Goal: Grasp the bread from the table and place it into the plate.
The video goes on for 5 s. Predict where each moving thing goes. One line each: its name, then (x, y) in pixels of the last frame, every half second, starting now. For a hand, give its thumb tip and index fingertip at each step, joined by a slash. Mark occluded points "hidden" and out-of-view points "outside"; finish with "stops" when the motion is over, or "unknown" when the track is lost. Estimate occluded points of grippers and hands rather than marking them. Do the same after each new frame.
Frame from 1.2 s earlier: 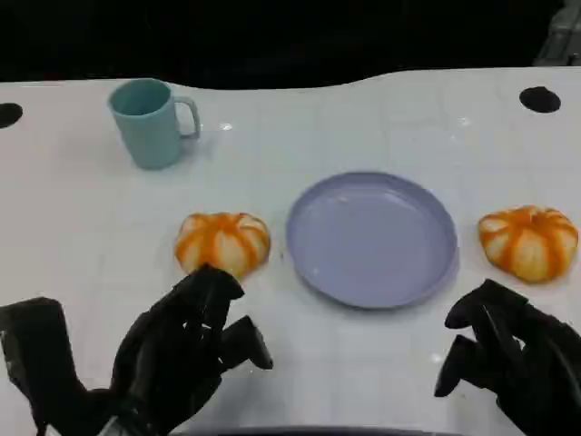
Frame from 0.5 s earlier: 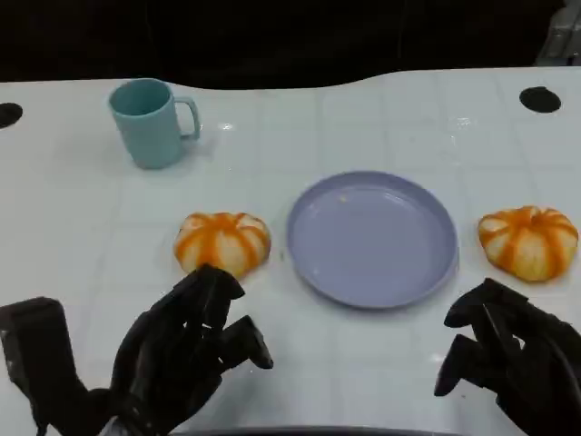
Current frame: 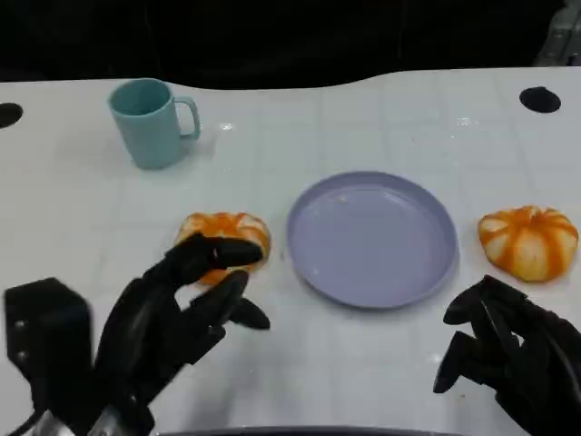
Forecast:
orange-striped round bread: (222, 247) (222, 247) (222, 247) (222, 247) (223, 247) (224, 246) (226, 246) (228, 238) (231, 220) (275, 172) (335, 173)
left black robot hand: (266, 325)/(259, 253) (260, 311)/(263, 213) (229, 296)/(256, 193) (221, 290)/(246, 207) (224, 277)/(244, 201) (225, 272)/(245, 209) (227, 268)/(245, 217) (230, 259)/(244, 218) (234, 244)/(242, 210) (282, 198)/(283, 163) (336, 199)/(344, 163)

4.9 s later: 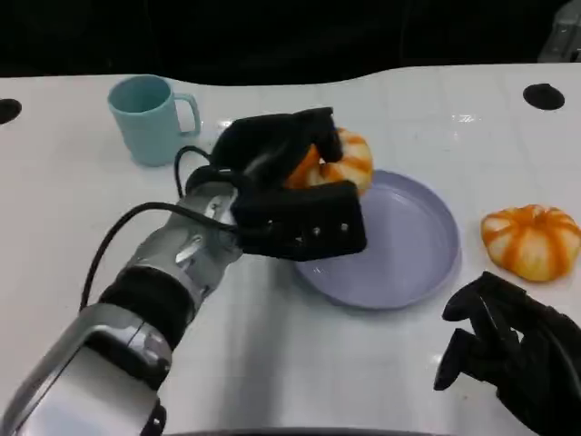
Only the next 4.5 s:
orange-striped round bread: (325, 166) (375, 202) (368, 226) (357, 255) stops
left black robot hand: (327, 193)/(333, 157) (372, 225)/(389, 186) (374, 231)/(393, 181) (375, 235)/(398, 168) (389, 209)/(398, 134) (346, 192)/(345, 135) (305, 259)/(287, 191) (275, 326)/(245, 256) (272, 355)/(243, 284) (272, 369)/(246, 297)

